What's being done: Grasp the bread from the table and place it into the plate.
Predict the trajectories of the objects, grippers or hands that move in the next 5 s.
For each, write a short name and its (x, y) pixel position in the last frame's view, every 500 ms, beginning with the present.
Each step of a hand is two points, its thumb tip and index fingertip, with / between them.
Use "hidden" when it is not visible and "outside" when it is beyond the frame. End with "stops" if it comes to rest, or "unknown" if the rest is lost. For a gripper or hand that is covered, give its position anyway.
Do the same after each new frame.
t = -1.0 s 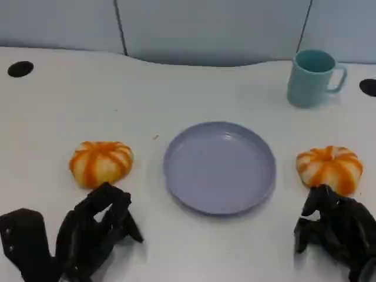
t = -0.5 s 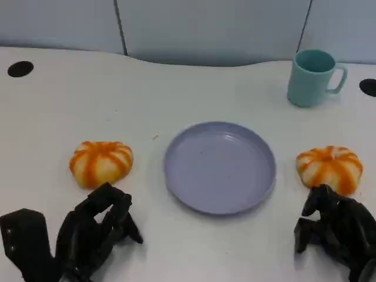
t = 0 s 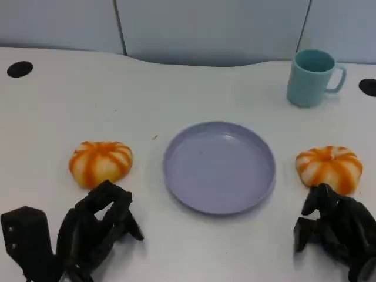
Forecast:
orange striped bread: (101, 164) (101, 164) (101, 164) (101, 164) (101, 164) (104, 165) (109, 166) (122, 152) (154, 113) (176, 130) (198, 146)
left robot hand: (142, 239)/(129, 201) (143, 203)/(146, 163) (122, 193)/(131, 129) (104, 188)/(123, 130) (100, 185)/(117, 142) (102, 184)/(118, 149) (104, 185)/(119, 152) (115, 174)/(131, 139) (139, 140)/(158, 100) (159, 150)/(183, 117) (180, 160)/(208, 134)

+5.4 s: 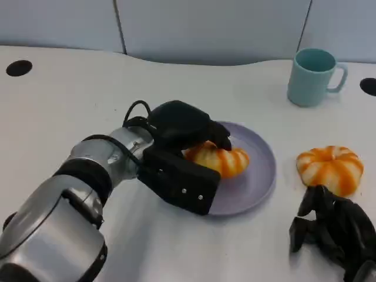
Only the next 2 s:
orange striped bread: (216, 160) (214, 167) (212, 175) (210, 182) (210, 182)
left robot hand: (196, 168)/(229, 148) (189, 162)/(211, 133) (181, 157)/(194, 118) (173, 151)/(176, 103) (161, 199)/(152, 161)

